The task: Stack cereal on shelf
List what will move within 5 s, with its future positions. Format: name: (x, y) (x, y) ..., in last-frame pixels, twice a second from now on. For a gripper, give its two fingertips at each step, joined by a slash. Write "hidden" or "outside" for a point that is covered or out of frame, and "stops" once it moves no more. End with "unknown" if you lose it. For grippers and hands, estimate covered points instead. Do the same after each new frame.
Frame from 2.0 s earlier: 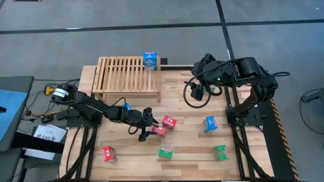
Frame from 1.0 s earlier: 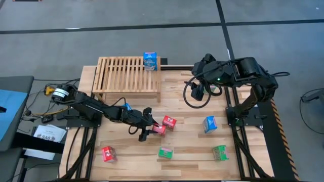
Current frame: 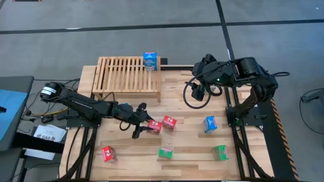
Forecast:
red cereal box: (154, 127) (147, 111) (142, 93) (135, 77) (133, 68) (134, 63) stops
robot's left gripper: (155, 121)/(154, 128) (146, 104)/(146, 112) (140, 87)/(142, 95) (132, 69)/(136, 76) (128, 57)/(131, 62) (133, 55)/(136, 60) (133, 55)/(136, 60) (132, 56)/(136, 62) (124, 50)/(130, 57) (128, 65)/(131, 73) (133, 72)/(137, 81)

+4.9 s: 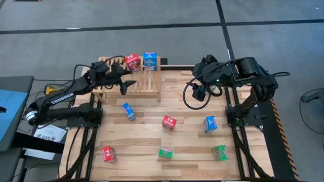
robot's left gripper: (132, 72)/(136, 81) (135, 71)/(140, 78) (131, 68)/(138, 74) (131, 68)/(137, 75) (133, 80)/(137, 89) (135, 90)/(136, 100) (135, 98)/(135, 108) stops
robot's right gripper: (186, 83)/(192, 71) (187, 84)/(192, 71) (187, 84)/(192, 71) (187, 84)/(192, 71) (189, 86)/(194, 73) (189, 93)/(193, 80) (192, 92)/(196, 79) (201, 92)/(205, 80) (198, 92)/(201, 81) (201, 97)/(201, 87) (207, 91)/(208, 81)

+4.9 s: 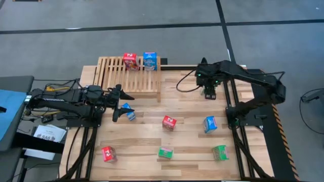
green cereal box: (209, 88) (209, 88) (209, 88) (209, 88) (209, 88) (209, 88) (209, 88) (205, 88) (198, 90) (189, 96) (181, 101)
robot's left gripper: (135, 99)/(134, 109) (135, 99)/(134, 109) (135, 99)/(134, 109) (135, 99)/(134, 109) (135, 99)/(134, 109) (135, 99)/(134, 109) (135, 99)/(134, 109) (134, 96)/(135, 106) (135, 91)/(136, 103) (136, 91)/(137, 103) (148, 96)/(149, 108)
robot's right gripper: (206, 92)/(207, 82) (210, 89)/(212, 80) (208, 89)/(210, 80) (207, 89)/(208, 81) (207, 90)/(209, 81) (207, 89)/(208, 82) (208, 89)/(210, 84) (203, 88)/(205, 82) (200, 91)/(201, 85) (192, 97)/(193, 90) (185, 102)/(185, 94)

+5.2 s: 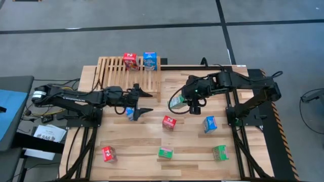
green cereal box: (178, 102) (175, 102) (175, 102) (175, 102) (176, 102) (176, 102) (176, 103) (174, 103) (168, 100) (146, 89) (131, 79)
robot's left gripper: (153, 96)/(154, 109) (163, 94)/(164, 107) (172, 95)/(174, 108) (175, 95)/(176, 107) (175, 98)/(176, 105) (175, 99)/(176, 106) (175, 100)/(176, 106) (175, 100)/(175, 107) (166, 96)/(167, 103) (142, 85)/(143, 92) (124, 75)/(128, 80)
robot's right gripper: (183, 103)/(183, 95) (181, 103)/(181, 95) (181, 103)/(181, 95) (181, 103)/(181, 95) (181, 103)/(181, 95) (181, 103)/(181, 95) (181, 104)/(181, 96) (181, 105)/(182, 96) (185, 105)/(185, 94) (192, 106)/(192, 95) (195, 114)/(193, 102)

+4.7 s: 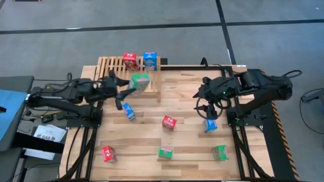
green cereal box: (139, 85) (128, 76) (117, 68) (106, 59) (106, 57) (108, 57) (109, 57) (109, 58) (109, 58) (112, 59) (113, 60)
robot's left gripper: (134, 81)/(135, 88) (119, 72)/(124, 76) (108, 66)/(115, 68) (103, 61)/(109, 62) (103, 59)/(109, 60) (106, 59)/(112, 59) (107, 59)/(113, 60) (107, 60)/(113, 60) (107, 60)/(114, 60) (110, 62)/(116, 62) (109, 62)/(117, 63)
robot's right gripper: (194, 109)/(193, 97) (195, 116)/(194, 104) stops

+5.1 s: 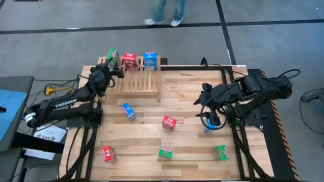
robot's left gripper: (108, 62)/(117, 62) (105, 65)/(114, 66) (110, 68)/(117, 70) (119, 72)/(124, 77) (114, 70)/(122, 73) (115, 69)/(122, 72) (114, 67)/(122, 70) (110, 66)/(118, 67) (115, 67)/(122, 68) (114, 65)/(121, 66) (114, 64)/(121, 65)

